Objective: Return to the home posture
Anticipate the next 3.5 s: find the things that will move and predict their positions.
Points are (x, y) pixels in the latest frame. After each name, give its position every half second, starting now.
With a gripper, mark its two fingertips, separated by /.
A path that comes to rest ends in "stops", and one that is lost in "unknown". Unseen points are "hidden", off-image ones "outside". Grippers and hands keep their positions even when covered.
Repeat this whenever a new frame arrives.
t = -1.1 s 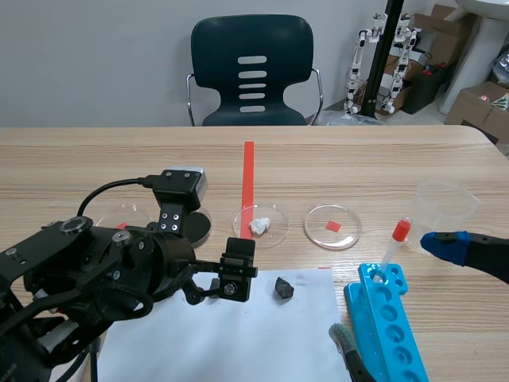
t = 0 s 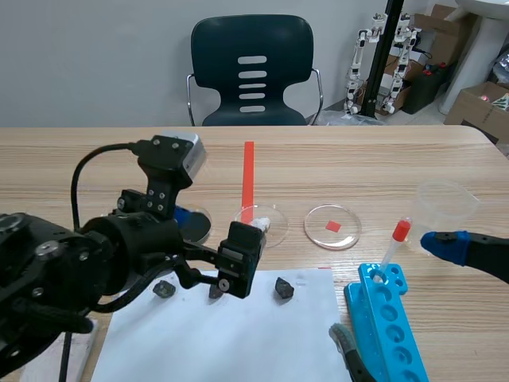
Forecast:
robot's left gripper: (194, 221)/(258, 237) (145, 192)/(204, 218) (100, 189)/(165, 233) (88, 207)/(156, 259) stops

